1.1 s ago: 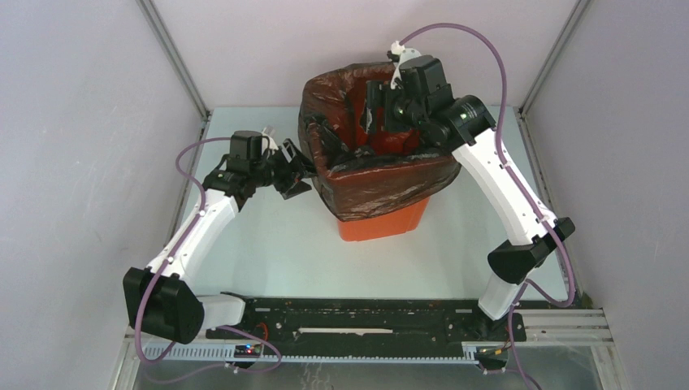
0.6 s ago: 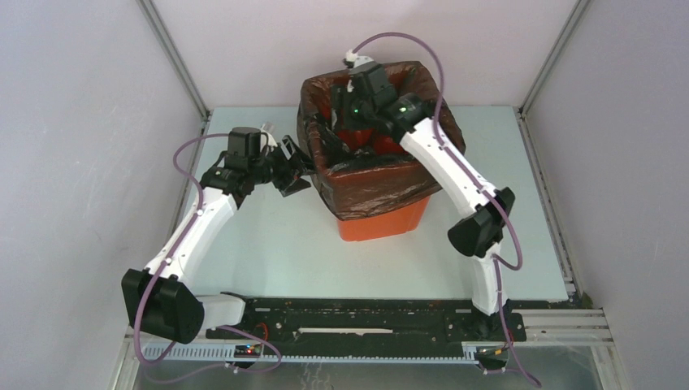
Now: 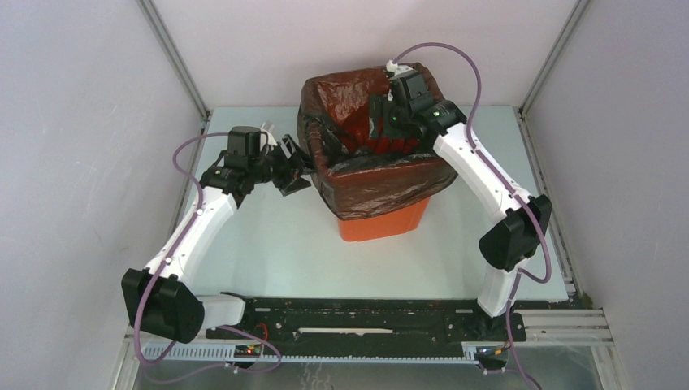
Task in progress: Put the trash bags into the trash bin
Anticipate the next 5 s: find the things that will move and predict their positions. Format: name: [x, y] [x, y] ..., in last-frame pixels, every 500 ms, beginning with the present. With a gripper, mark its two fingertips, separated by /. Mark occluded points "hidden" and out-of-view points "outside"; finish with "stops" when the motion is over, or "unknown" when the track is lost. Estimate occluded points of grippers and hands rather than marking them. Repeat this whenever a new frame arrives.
robot's left gripper: [311, 183]/[324, 169] [311, 183]/[324, 169] [310, 184]/[324, 169] [310, 184]/[324, 170] [309, 188]/[324, 174] [305, 190]/[323, 175] [299, 185]/[319, 170] [274, 173]/[298, 159] [272, 157]/[297, 145] [265, 156]/[290, 145] [251, 125]/[276, 116]
robot's right gripper: [370, 132]/[397, 130] [375, 127]/[401, 122] [359, 131]/[390, 125] [355, 162]/[383, 156] [348, 154]/[375, 149] [352, 129]/[382, 125] [348, 99]/[378, 99] [348, 94]/[377, 94] [392, 116]/[425, 115] [384, 113]/[418, 108] [431, 119]/[469, 112]

